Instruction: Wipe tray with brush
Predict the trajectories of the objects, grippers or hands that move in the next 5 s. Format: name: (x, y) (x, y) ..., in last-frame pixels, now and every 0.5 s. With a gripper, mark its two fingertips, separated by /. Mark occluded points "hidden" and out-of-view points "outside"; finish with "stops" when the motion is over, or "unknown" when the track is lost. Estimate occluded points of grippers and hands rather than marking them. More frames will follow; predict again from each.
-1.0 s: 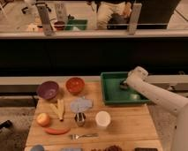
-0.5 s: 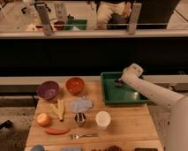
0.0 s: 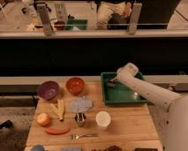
black brush: (113, 82) (112, 89) (116, 92) (120, 93) (123, 92) (125, 89) (122, 86) (117, 84) (114, 85) (116, 90) (119, 92)
robot's right gripper: (120, 75)/(119, 73) (118, 81)/(117, 80) (123, 85)/(123, 84) (127, 86)/(126, 84) (130, 84)/(130, 82) (133, 82)/(132, 81) (129, 78)/(128, 76) (123, 75)/(123, 74) (120, 77)/(119, 76) (122, 83)/(121, 81) (125, 85)/(124, 84)

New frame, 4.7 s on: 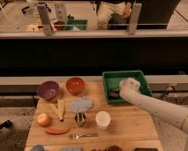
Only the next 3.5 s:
black brush: (117, 92) (120, 91) (124, 90) (122, 88) (121, 86) (125, 85) (126, 86) (125, 88)
robot's right gripper: (123, 84)/(122, 83) (127, 85)/(127, 84) (133, 84)/(133, 83) (130, 81)/(130, 80) (126, 79)/(126, 77) (134, 79)/(134, 78) (135, 84)/(134, 72) (134, 87)/(132, 69)

